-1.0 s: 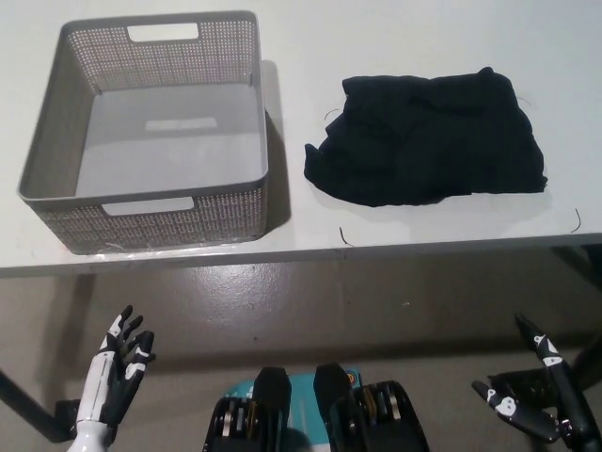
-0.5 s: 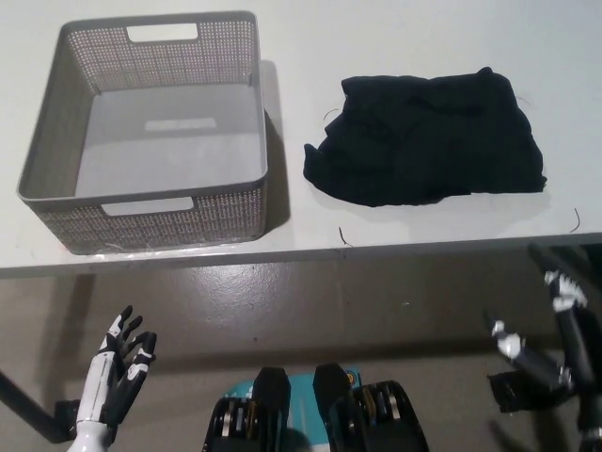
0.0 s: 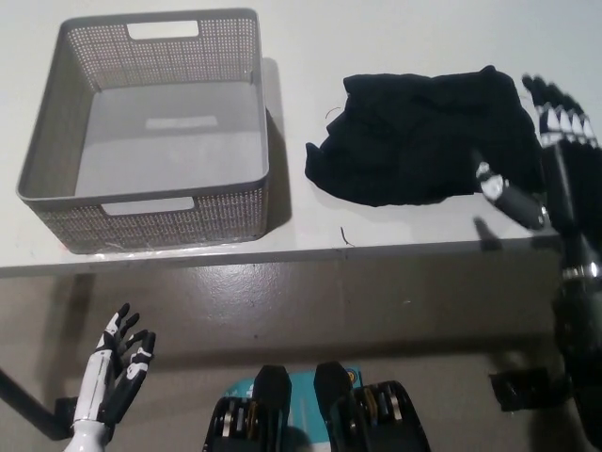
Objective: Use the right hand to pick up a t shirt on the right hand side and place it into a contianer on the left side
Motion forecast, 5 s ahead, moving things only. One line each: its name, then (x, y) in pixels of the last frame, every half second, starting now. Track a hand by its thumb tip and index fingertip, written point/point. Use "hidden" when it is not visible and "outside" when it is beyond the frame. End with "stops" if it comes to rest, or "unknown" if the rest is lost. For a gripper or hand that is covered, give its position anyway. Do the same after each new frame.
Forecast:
black t-shirt: (428, 139) (428, 139) (428, 139) (430, 139) (430, 138) (429, 137) (434, 141) (421, 138) (364, 65) (220, 43) (171, 96)
left robot hand: (151, 332)/(127, 304) (150, 330)/(127, 301) (150, 324)/(126, 295) (150, 322)/(127, 292) (152, 317)/(128, 286) (151, 313)/(127, 280) (150, 311)/(127, 280) (153, 313)/(128, 280) (153, 314)/(128, 281) (163, 318)/(138, 284) (186, 324)/(164, 288)
right robot hand: (473, 152)/(526, 77) (440, 151)/(483, 65) (444, 176)/(474, 93) (443, 205)/(472, 118) (419, 211)/(450, 132) (422, 197)/(435, 134) (444, 181)/(451, 141) (431, 144)/(444, 104) (372, 35)/(383, 19) (237, 2)/(251, 0) (163, 43)/(161, 0)

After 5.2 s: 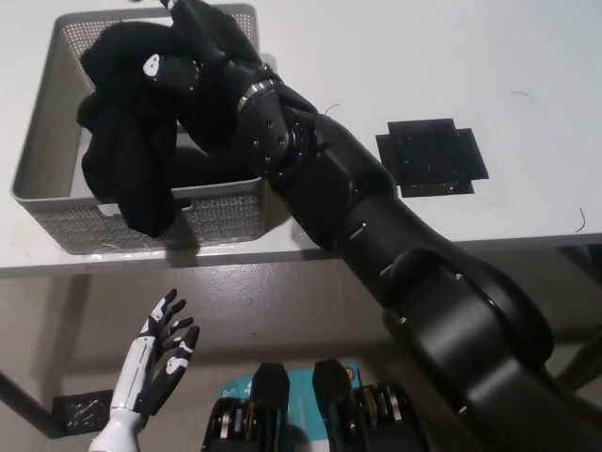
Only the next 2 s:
black t-shirt: (162, 123) (163, 136) (167, 144) (170, 147) (166, 149)
left robot hand: (196, 327)/(175, 290) (199, 337)/(177, 299) (199, 348)/(176, 309) (197, 352)/(174, 315) (192, 349)/(170, 313)
right robot hand: (141, 65)/(132, 0) (131, 77)/(140, 0) (208, 79)/(226, 0) (335, 147)/(350, 62) (445, 348)/(458, 256)

